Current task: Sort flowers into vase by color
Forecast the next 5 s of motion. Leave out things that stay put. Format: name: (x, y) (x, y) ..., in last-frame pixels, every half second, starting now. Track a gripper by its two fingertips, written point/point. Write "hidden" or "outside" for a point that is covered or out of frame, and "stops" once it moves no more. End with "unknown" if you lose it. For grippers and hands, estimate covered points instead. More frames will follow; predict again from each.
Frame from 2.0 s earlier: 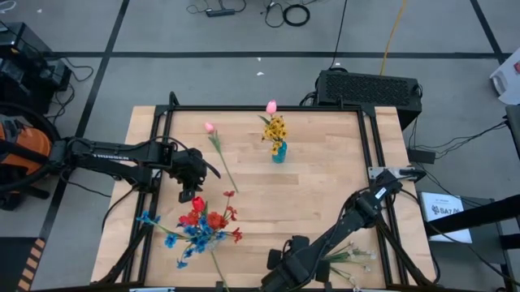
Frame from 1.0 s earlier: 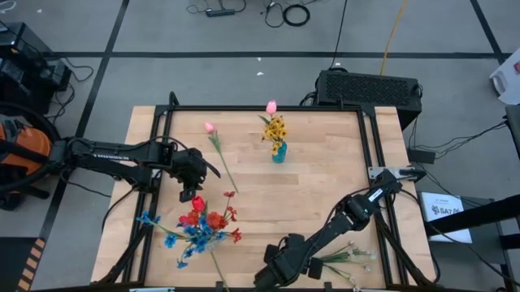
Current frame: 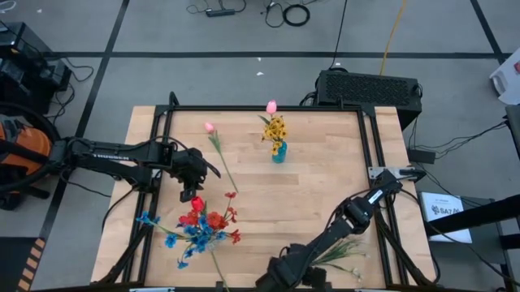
white flower sprig: (331, 259) (331, 259) (331, 259) (331, 259) (316, 238) (299, 232) (296, 230) (296, 214) (294, 206) (289, 205) (287, 204)
robot's right gripper: (299, 275)/(307, 277) (297, 272)/(304, 274) (289, 269)/(296, 271) (290, 272)/(297, 274) (287, 279)/(288, 279) (289, 274)/(290, 274) (287, 275)/(289, 275) (294, 255)/(294, 255) (289, 240)/(289, 240) (291, 246)/(294, 245) (290, 227)/(296, 225)

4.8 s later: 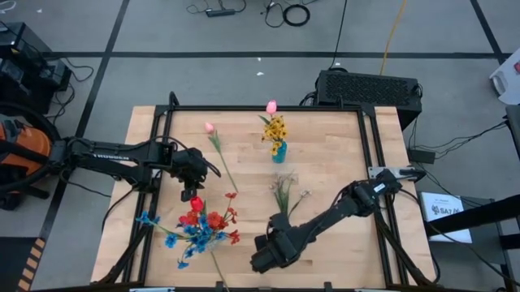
white flower sprig: (287, 204) (287, 204) (287, 204) (287, 204) (287, 204) (287, 204) (290, 203) (306, 193) (325, 175) (327, 174) (325, 149)
robot's left gripper: (204, 182)/(204, 187) (204, 182)/(204, 187) (209, 179)/(209, 185) (209, 179)/(209, 185) (209, 179)/(209, 185) (209, 179)/(209, 185) (211, 177)/(211, 183) (198, 171)/(198, 177) (198, 170)/(198, 177) (207, 168)/(206, 175) (203, 154)/(203, 161)
robot's right gripper: (282, 235)/(289, 233) (313, 215)/(317, 214) (319, 213)/(321, 213) (287, 215)/(289, 215) (285, 216)/(288, 216) (284, 224)/(292, 223) (284, 222)/(290, 220) (314, 204)/(314, 204) (334, 190)/(334, 190) (329, 192)/(329, 192) (321, 169)/(321, 169)

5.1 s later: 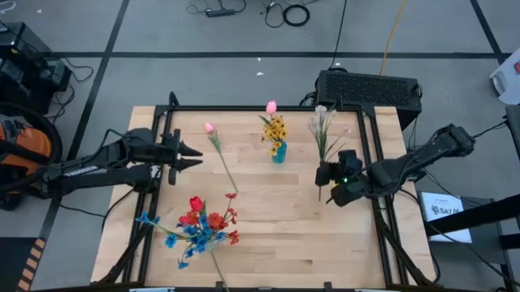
white flower sprig: (325, 143) (340, 118) (334, 113) (330, 106) (311, 107) (296, 108) (289, 113) (284, 118) (281, 122) (284, 123) (287, 123)
teal vase: (279, 152) (279, 152) (279, 152) (279, 152) (279, 152) (279, 152) (281, 153) (282, 155) (283, 157) (285, 158) (288, 159)
yellow flower sprig: (275, 134) (275, 134) (275, 134) (275, 134) (275, 134) (276, 134) (280, 136) (286, 138) (291, 140) (294, 141) (297, 142)
pink tulip: (271, 122) (271, 122) (271, 122) (271, 122) (271, 122) (273, 123) (274, 126) (272, 132) (271, 135) (275, 137) (278, 138)
robot's right gripper: (322, 162)/(322, 162) (337, 140)/(337, 140) (328, 130)/(328, 130) (317, 126)/(317, 126) (298, 123)/(298, 123) (287, 125)/(287, 125) (283, 131)/(283, 131) (281, 139)/(281, 139) (280, 141)/(280, 141) (281, 145)/(281, 140) (291, 143)/(292, 138)

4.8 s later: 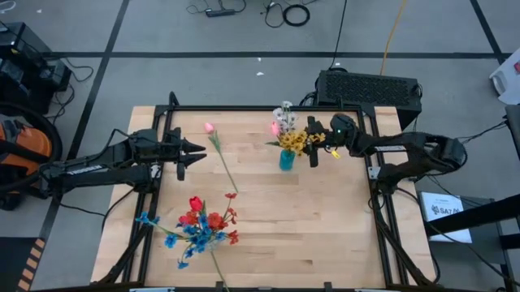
robot's left gripper: (206, 149)/(207, 155) (205, 150)/(206, 156) (205, 150)/(206, 155) (206, 150)/(206, 156) (205, 150)/(207, 156) (205, 151)/(206, 157) (186, 146)/(190, 149) (179, 171)/(184, 170) (188, 188)/(194, 187) (186, 209)/(192, 208) (190, 225)/(196, 223)
robot's right gripper: (287, 145)/(287, 140) (296, 143)/(296, 138) (316, 138)/(320, 134) (333, 168)/(339, 166) (306, 198)/(311, 197) (287, 209)/(289, 208) (310, 202)/(311, 202) (327, 190)/(328, 190) (322, 181)/(322, 181) (316, 177)/(316, 177) (316, 175)/(316, 175)

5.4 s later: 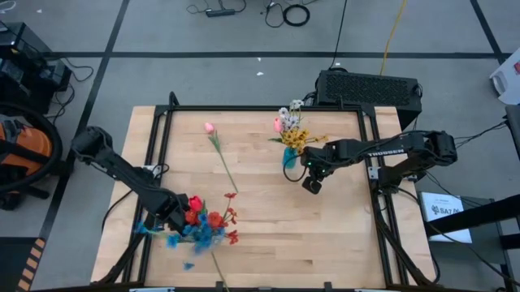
blue flower sprig: (193, 243) (204, 246) (202, 230) (200, 211) (199, 200) (197, 200) (195, 198) (196, 203) (197, 208) stops
red flower sprig: (214, 221) (231, 227) (230, 224) (224, 211) (214, 194) stops
red tulip: (200, 214) (213, 220) (219, 211) (216, 202) (205, 197) stops
clear glass vase: (212, 241) (223, 245) (225, 243) (226, 238) (227, 234) (227, 235) stops
robot's left gripper: (188, 227)/(194, 227) (178, 216)/(185, 216) (176, 183)/(182, 182) (181, 186)/(187, 185) (190, 191)/(196, 190) (177, 193)/(183, 191) (174, 188)/(181, 186) (177, 205)/(184, 204) (168, 204)/(175, 203) stops
robot's right gripper: (312, 175)/(312, 175) (310, 175)/(310, 175) (306, 174)/(306, 174) (305, 174)/(305, 174) (305, 174)/(305, 174) (304, 174)/(304, 174) (297, 172)/(297, 172) (294, 171)/(294, 171) (288, 170)/(290, 168) (271, 189)/(273, 182) (249, 206)/(252, 197)

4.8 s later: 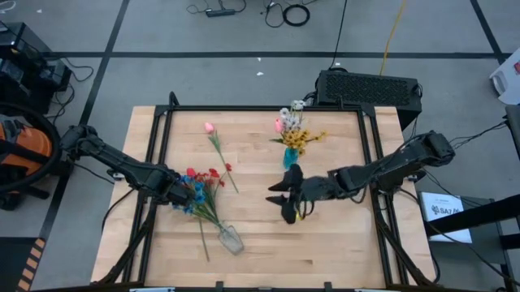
robot's left gripper: (167, 202)/(174, 202) (167, 201)/(174, 203) (167, 201)/(174, 202) (161, 206)/(167, 209) (154, 204)/(161, 207) (159, 198)/(165, 202) (170, 195)/(174, 200) (171, 196)/(175, 201) (182, 215)/(186, 219) (192, 222)/(196, 225) (212, 229)/(217, 227)
robot's right gripper: (266, 199)/(269, 191) (224, 208)/(228, 198) (207, 217)/(211, 209) (210, 204)/(212, 202) (216, 199)/(216, 199) (212, 208)/(216, 202) (214, 221)/(219, 213) (207, 216)/(212, 207) (248, 212)/(255, 204) (297, 215)/(303, 207) (322, 208)/(327, 202)

